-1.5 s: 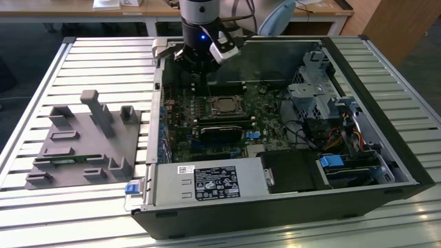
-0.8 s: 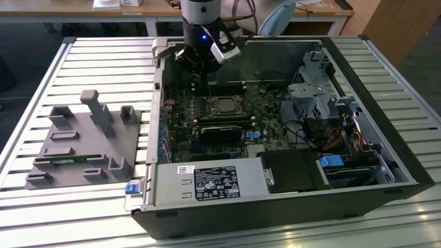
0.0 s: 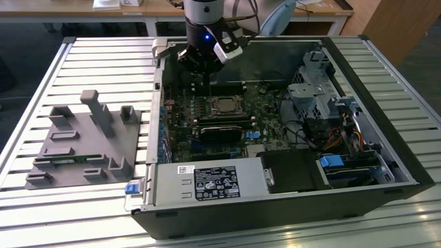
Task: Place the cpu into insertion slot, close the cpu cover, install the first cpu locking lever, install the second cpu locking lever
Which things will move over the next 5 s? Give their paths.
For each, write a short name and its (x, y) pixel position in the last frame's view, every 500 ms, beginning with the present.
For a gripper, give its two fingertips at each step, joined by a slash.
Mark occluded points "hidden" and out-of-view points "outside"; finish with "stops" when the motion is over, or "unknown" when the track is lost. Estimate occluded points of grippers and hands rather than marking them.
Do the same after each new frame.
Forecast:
metal cpu locking lever: (210, 87) (213, 88) (216, 89) (219, 90) (221, 91) stops
gripper: (208, 96)/(208, 96) (210, 96)/(209, 96) (213, 96)/(213, 96) (219, 95)/(218, 95) (219, 94)/(219, 94) (220, 95)/(219, 95) (220, 95)/(220, 95) stops

